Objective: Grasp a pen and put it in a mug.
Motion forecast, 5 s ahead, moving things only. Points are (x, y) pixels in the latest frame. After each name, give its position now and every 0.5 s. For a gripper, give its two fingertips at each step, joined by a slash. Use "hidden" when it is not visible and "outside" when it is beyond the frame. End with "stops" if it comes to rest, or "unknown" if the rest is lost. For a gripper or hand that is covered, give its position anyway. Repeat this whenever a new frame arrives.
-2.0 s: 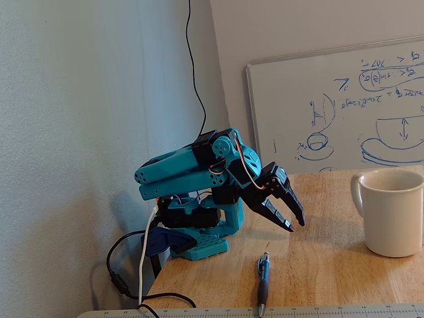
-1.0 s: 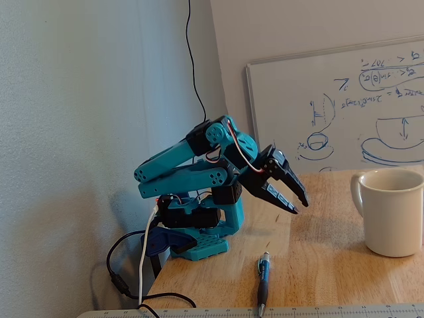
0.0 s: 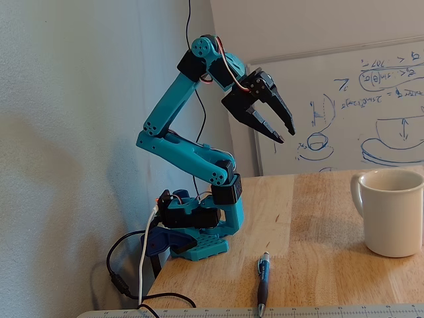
blue and black pen: (264, 284) (264, 284) (264, 284) (264, 284) (264, 284) (264, 284) (264, 284) (264, 284) (263, 284) (263, 285) (276, 269)
black robot gripper: (282, 142)/(293, 134) (273, 168)/(286, 161) (264, 194)/(278, 188) (255, 219)/(270, 215) (253, 241)/(274, 238) (251, 262)/(278, 260) (265, 277)/(295, 275) (257, 283)/(287, 284) (256, 287)/(280, 287) (257, 289)/(273, 288) (271, 275)/(282, 274)

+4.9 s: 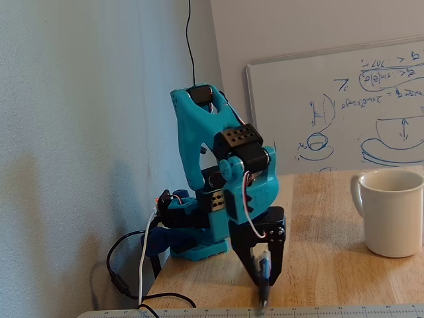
blue and black pen: (264, 281) (321, 221) (352, 115) (397, 87) (394, 102) (390, 117) (390, 133) (400, 155) (406, 170) (407, 174) (406, 185)
black robot gripper: (260, 287)/(271, 286) (314, 227)/(325, 223) (353, 121)/(357, 110) (401, 89)/(401, 85) (398, 103)/(398, 100) (395, 118)/(395, 115) (395, 133)/(395, 130) (407, 153)/(406, 150) (415, 167)/(414, 163) (415, 171)/(415, 166) (412, 174)/(412, 168)

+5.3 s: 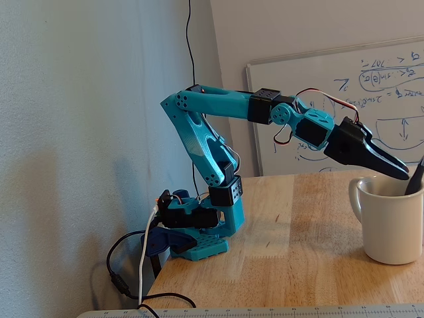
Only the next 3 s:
blue and black pen: (405, 202) (395, 200) (402, 201) (397, 198) (400, 200) stops
black robot gripper: (407, 178)/(408, 171) (393, 150)/(396, 139) (361, 163)/(366, 148) (325, 201)/(332, 194) (294, 225)/(303, 221) stops

